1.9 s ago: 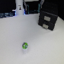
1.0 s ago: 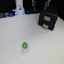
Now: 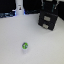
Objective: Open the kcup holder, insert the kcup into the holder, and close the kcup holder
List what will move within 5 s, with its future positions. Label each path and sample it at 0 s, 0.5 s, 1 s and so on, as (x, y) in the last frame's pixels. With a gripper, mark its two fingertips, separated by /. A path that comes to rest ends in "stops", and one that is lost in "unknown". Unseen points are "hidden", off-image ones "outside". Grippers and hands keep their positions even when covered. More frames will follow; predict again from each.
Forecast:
black k-cup holder drawer with silver handle: (48, 16) (48, 16) (48, 16) (48, 16) (48, 16) (48, 16) (48, 17) (48, 18) (47, 20) (47, 22) (46, 23)
robot gripper: (43, 9)/(52, 12) (45, 12)/(53, 15) (44, 17)/(53, 20) (44, 19)/(51, 21) (44, 19)/(50, 21) (44, 20)/(50, 22) (44, 21)/(50, 23) (43, 23)/(49, 25) (42, 26)/(49, 28) (41, 28)/(48, 31) (40, 31)/(47, 35)

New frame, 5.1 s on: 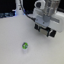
white k-cup with green lid: (25, 48) (25, 48) (25, 48) (25, 48) (25, 48) (25, 48) (25, 48) (25, 48) (25, 48) (31, 39) (37, 30)
robot gripper: (39, 32)/(47, 36) (38, 32)/(47, 38) (31, 34)/(39, 45) (28, 36)/(32, 50) (27, 39)/(30, 51) (26, 41)/(28, 53) (25, 44)/(26, 53) (25, 45)/(26, 52) (25, 45)/(27, 52) (30, 36)/(33, 42) (35, 26)/(39, 33)

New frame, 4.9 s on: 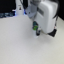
white k-cup with green lid: (36, 32) (42, 23) (45, 19) (48, 17) (50, 15) (50, 16) (49, 18) (49, 17) (48, 17) (48, 16) (48, 15)
robot gripper: (34, 28)/(37, 35) (40, 20)/(44, 25) (43, 16)/(48, 19) (45, 15)/(50, 17) (47, 13)/(53, 15) (47, 15)/(52, 17) (47, 16)/(52, 18) (47, 15)/(52, 17) (46, 15)/(51, 17) (45, 15)/(50, 17) (45, 14)/(51, 16)

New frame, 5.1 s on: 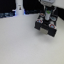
white k-cup with green lid: (48, 15) (47, 18) (47, 19) (47, 20) (47, 20) (47, 20) (47, 20) (47, 20) hidden hidden hidden
black k-cup holder drawer with silver handle: (46, 24) (46, 24) (46, 24) (47, 24) (47, 24) (47, 24) (47, 24) (47, 24) (47, 24) (47, 23) (47, 22)
robot gripper: (45, 14)/(51, 16) (45, 16)/(50, 18) (45, 19)/(50, 20) (44, 18)/(52, 20) (44, 16)/(53, 19) (43, 17)/(54, 20) (41, 22)/(53, 25) (40, 26)/(52, 30) (40, 29)/(51, 31) (40, 32)/(50, 32) (41, 33)/(50, 32)

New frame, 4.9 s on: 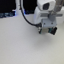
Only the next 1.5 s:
black k-cup holder drawer with silver handle: (47, 23) (47, 20) (48, 18) (48, 16)
robot gripper: (41, 34)/(49, 32) (44, 31)/(52, 29) (46, 26)/(53, 24) (46, 21)/(52, 20)

